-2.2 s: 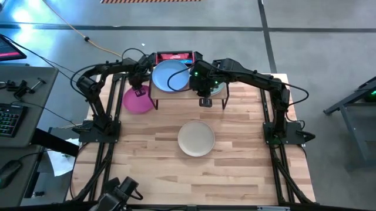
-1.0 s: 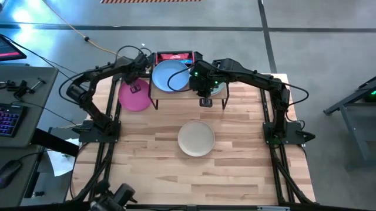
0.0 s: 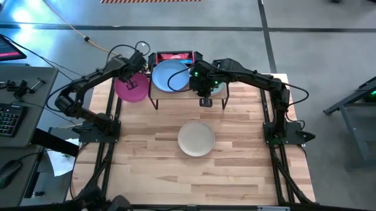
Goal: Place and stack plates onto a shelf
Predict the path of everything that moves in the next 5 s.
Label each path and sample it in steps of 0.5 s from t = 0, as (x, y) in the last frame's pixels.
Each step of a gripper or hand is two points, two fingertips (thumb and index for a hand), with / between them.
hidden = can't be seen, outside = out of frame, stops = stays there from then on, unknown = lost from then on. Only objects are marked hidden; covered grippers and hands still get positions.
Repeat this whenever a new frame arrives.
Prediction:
pink plate: (132, 87) (132, 84) (132, 81) (132, 77) (132, 69) (138, 60) (152, 59) (164, 63) (168, 67) (171, 70) (171, 72)
robot's left gripper: (123, 72)/(123, 72) (122, 71)/(122, 71) (119, 68)/(119, 68) (115, 66)/(115, 66) (113, 64)/(113, 64) (112, 52)/(112, 52) (132, 52)/(132, 52) (148, 57)/(148, 57) (153, 60)/(153, 60) (152, 64)/(152, 64) (153, 68)/(153, 68)
robot's right gripper: (197, 94)/(197, 92) (197, 94)/(197, 92) (196, 93)/(196, 91) (196, 93)/(196, 91) (196, 93)/(196, 91) (195, 95)/(195, 93) (199, 101)/(199, 99) (208, 104)/(207, 101) stops

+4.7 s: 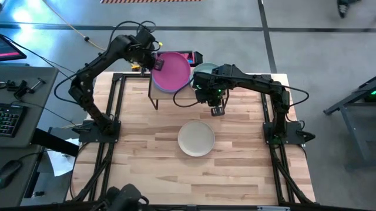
robot's left gripper: (154, 67)/(154, 67) (153, 68)/(153, 68) (152, 70)/(154, 71) (150, 69)/(152, 70) (149, 77)/(151, 79) (142, 82)/(144, 84) (139, 94)/(141, 96) (141, 101)/(142, 103) (144, 100)/(145, 102) stops
robot's right gripper: (210, 104)/(210, 102) (210, 103)/(210, 101) (210, 103)/(210, 100) (210, 103)/(210, 100) (211, 109)/(211, 107) (211, 126)/(211, 124) (211, 130)/(212, 129) (211, 137)/(213, 132) (209, 130)/(212, 126) (209, 132)/(212, 128) (209, 132)/(213, 129)

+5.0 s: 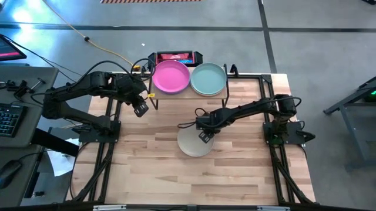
white plate: (196, 139) (198, 142) (201, 138) (201, 134) (193, 117) (186, 83) (184, 55) (174, 63) (168, 69) (170, 72) (170, 74)
robot's right gripper: (209, 132)/(213, 129) (211, 131)/(211, 131) (211, 122)/(211, 122) (212, 120)/(212, 120) (207, 106)/(207, 106) (204, 75)/(204, 75) (204, 50)/(204, 50) (193, 57)/(193, 57) (185, 59)/(185, 59) (185, 61)/(185, 61) (185, 65)/(185, 65)

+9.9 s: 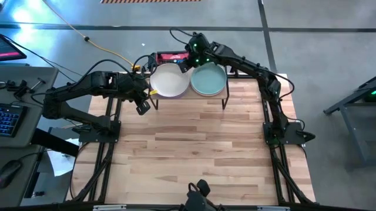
robot's left gripper: (147, 95)/(149, 97) (147, 95)/(149, 97) (150, 93)/(151, 96) (149, 92)/(149, 95) (121, 85)/(121, 88) (129, 97)/(129, 100) (141, 108)/(141, 111) (147, 112)/(147, 115) (149, 115)/(149, 118) (150, 116)/(150, 119) (150, 122)/(149, 124)
robot's right gripper: (180, 65)/(183, 63) (187, 61)/(189, 58) (202, 66)/(204, 64) (216, 78)/(217, 75) (222, 89)/(223, 86) (221, 99)/(222, 96) (222, 101)/(223, 97) (227, 105)/(227, 101) (230, 109)/(230, 105) (232, 104)/(233, 101) (233, 109)/(234, 106)

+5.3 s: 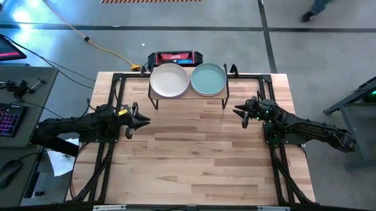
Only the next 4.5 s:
gloved hand: outside outside outside outside outside outside (1, 179)/(11, 177) (1, 178)/(10, 175) (1, 176)/(10, 172) (1, 174)/(9, 169)

